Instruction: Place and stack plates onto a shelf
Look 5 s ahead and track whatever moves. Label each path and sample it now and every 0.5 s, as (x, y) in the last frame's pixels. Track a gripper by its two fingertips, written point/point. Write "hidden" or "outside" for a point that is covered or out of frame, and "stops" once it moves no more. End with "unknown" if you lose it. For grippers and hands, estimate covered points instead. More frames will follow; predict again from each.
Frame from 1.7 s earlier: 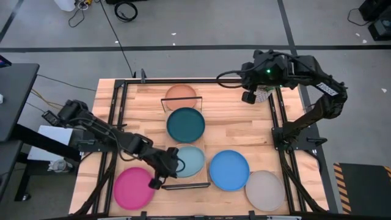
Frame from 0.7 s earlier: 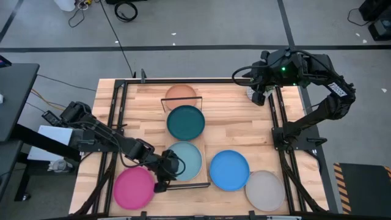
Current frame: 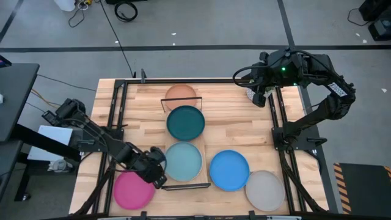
pink plate: (134, 188) (134, 188) (134, 188) (134, 188) (134, 188) (136, 189) (139, 191) (140, 184) (159, 147) (179, 137) (187, 124)
robot's left gripper: (163, 174)/(164, 174) (145, 171)/(145, 171) (138, 163)/(140, 166) (141, 164)/(142, 169) (141, 166)/(141, 172) (138, 170)/(138, 172) (137, 170)/(137, 170) (135, 162)/(135, 162) (144, 135)/(144, 135) (159, 136)/(160, 136) (168, 124)/(168, 124)
robot's right gripper: (240, 85)/(241, 80) (239, 87)/(240, 82) (230, 96)/(231, 91) (230, 101)/(230, 96) (230, 100)/(230, 95) (230, 100)/(230, 95) (229, 98)/(230, 93) (228, 98)/(229, 93) (228, 97)/(228, 92) (225, 95)/(226, 90) (224, 99)/(225, 94)

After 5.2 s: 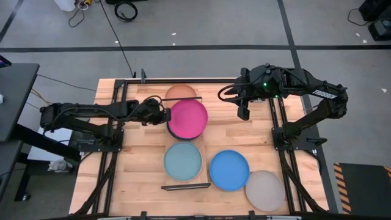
blue plate: (229, 170) (229, 170) (229, 170) (229, 170) (229, 170) (229, 170) (229, 170) (231, 170) (230, 166) (210, 137) (192, 121)
robot's left gripper: (169, 119)/(169, 119) (166, 119)/(167, 119) (165, 119)/(168, 118) (172, 116)/(173, 116) (182, 113)/(182, 115) (179, 120)/(177, 122) (177, 126)/(175, 128) (179, 127)/(177, 129) (179, 122)/(177, 124) (181, 121)/(180, 123) (179, 113)/(177, 115)
robot's right gripper: (224, 100)/(224, 95) (224, 100)/(225, 95) (224, 98)/(225, 93) (227, 108)/(227, 103) (226, 139)/(228, 135) (232, 148)/(234, 143) (234, 155)/(235, 149) (236, 154)/(236, 153) (234, 151)/(234, 150) (223, 126)/(223, 126) (204, 116)/(204, 116)

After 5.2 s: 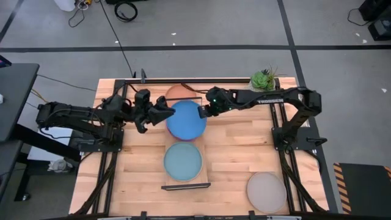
gray plate: (266, 193) (266, 193) (266, 193) (266, 193) (266, 193) (266, 193) (266, 193) (241, 178) (212, 165) (183, 152) (183, 160)
robot's left gripper: (175, 111)/(173, 113) (176, 114)/(174, 116) (178, 115)/(176, 117) (179, 116)/(177, 118) (180, 115)/(178, 117) (180, 116)/(178, 117) (180, 116)/(178, 117) (180, 115)/(178, 117) (180, 116)/(178, 118) (165, 106)/(162, 109) (160, 104)/(157, 107)
robot's right gripper: (202, 113)/(203, 113) (202, 111)/(204, 110) (218, 141)/(218, 139) (249, 172)/(247, 167) (261, 176)/(258, 169) (260, 176)/(259, 174) (262, 173)/(262, 173) (248, 154)/(248, 154) (225, 132)/(225, 132) (193, 134)/(193, 134) (188, 146)/(189, 145)

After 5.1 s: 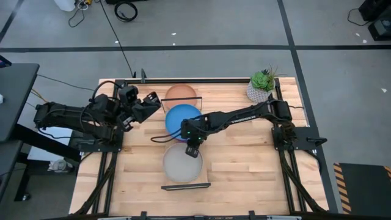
peach plate: (181, 98) (181, 98) (181, 98) (181, 98) (181, 98) (181, 98) (181, 98) (181, 99) (179, 91) (177, 84) (179, 108)
robot's left gripper: (161, 105)/(157, 107) (165, 107)/(162, 110) (176, 136)/(174, 138) (172, 94)/(173, 95) (166, 88)/(168, 88) (166, 95)/(168, 94) (164, 95)/(166, 94) (164, 99)/(166, 99) (166, 97)/(166, 97) (161, 70)/(161, 70) (167, 74)/(167, 74)
robot's right gripper: (188, 147)/(189, 145) (189, 144)/(190, 141) (204, 137)/(204, 134) (212, 120)/(212, 116) (211, 121)/(211, 117) (213, 113)/(213, 110) (206, 101)/(207, 98) (204, 100)/(205, 96) (204, 100)/(205, 97) (205, 100)/(206, 97) (228, 82)/(230, 79)

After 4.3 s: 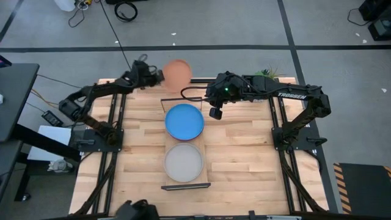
peach plate: (176, 75) (178, 98) (180, 122) (183, 145) (183, 160) stops
robot's left gripper: (163, 80)/(163, 80) (167, 63)/(167, 64) (171, 97)/(171, 97) (172, 132)/(173, 132) (170, 149)/(171, 150) (170, 150)/(171, 150) (170, 150)/(173, 152) (174, 131)/(177, 132) (178, 103)/(180, 106) (181, 107)/(182, 112) (181, 102)/(181, 107)
robot's right gripper: (204, 100)/(205, 97) (216, 92)/(217, 88) (241, 72)/(243, 69) (254, 72)/(256, 70) (260, 77)/(262, 75) (259, 83)/(261, 80) (258, 81)/(260, 78) (253, 82)/(254, 80) (250, 95)/(251, 92) (251, 102)/(252, 100) (253, 107)/(253, 105)

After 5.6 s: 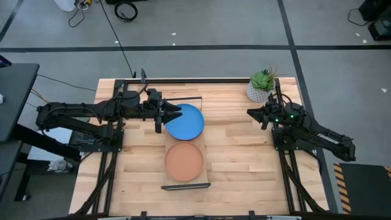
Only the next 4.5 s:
robot's left gripper: (181, 108)/(182, 113) (181, 107)/(182, 112) (181, 107)/(182, 112) (181, 104)/(182, 109) (179, 108)/(179, 112) (164, 113)/(164, 116) (155, 113)/(156, 116) (149, 109)/(151, 111) (152, 113)/(154, 115) (152, 110)/(154, 115)
robot's right gripper: (247, 112)/(247, 110) (244, 112)/(244, 111) (243, 121)/(243, 121) stops

